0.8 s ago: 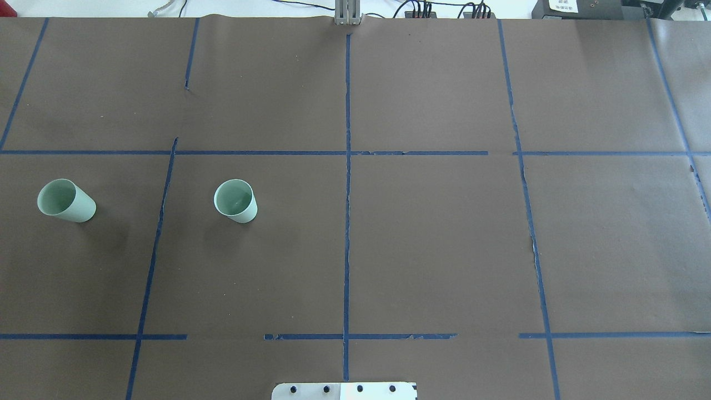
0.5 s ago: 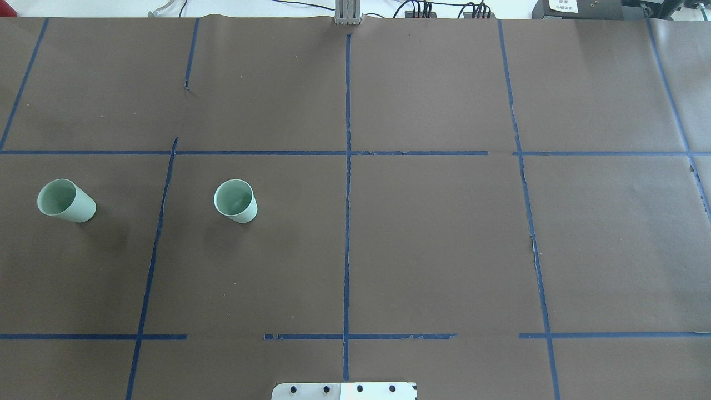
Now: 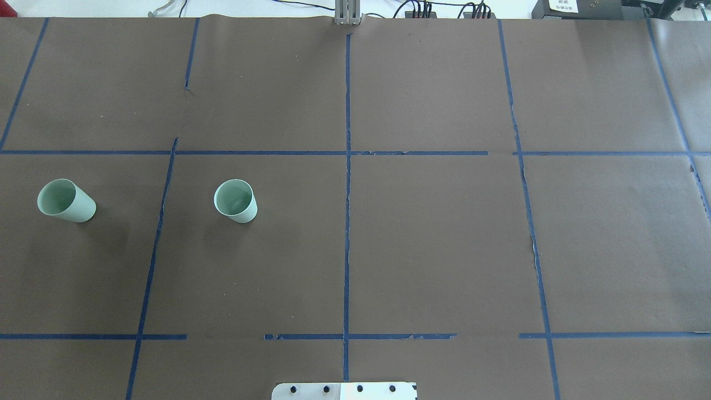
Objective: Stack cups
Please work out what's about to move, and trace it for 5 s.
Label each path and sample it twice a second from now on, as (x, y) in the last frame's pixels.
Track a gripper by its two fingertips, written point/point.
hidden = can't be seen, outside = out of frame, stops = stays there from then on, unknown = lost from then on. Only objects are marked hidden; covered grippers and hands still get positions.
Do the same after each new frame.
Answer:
pale green cup: (67, 201) (67, 201) (67, 201) (67, 201) (67, 201) (67, 201) (67, 202) (57, 185) (71, 138) (118, 128) (186, 158)
black robot gripper: outside outside outside outside (44, 194)/(2, 198) (60, 203)/(27, 206) (58, 209)/(51, 211) (47, 191)/(40, 193) (59, 145)/(52, 148) (104, 136)/(97, 139) (173, 166)/(166, 169)

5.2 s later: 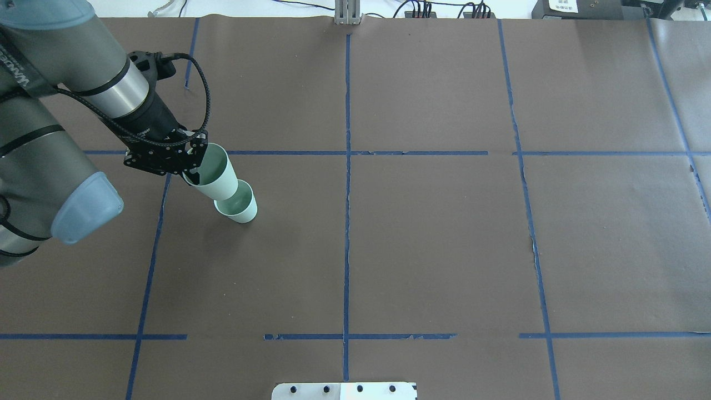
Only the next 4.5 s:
pale green cup: (210, 171) (220, 175) (222, 180) (226, 186) (231, 194) stops
black robot gripper: (198, 179)/(191, 182) (208, 183)/(201, 186) (210, 187)/(203, 191) (212, 186)/(198, 190) (210, 165)/(169, 175) (110, 106)/(56, 107) outside outside outside outside

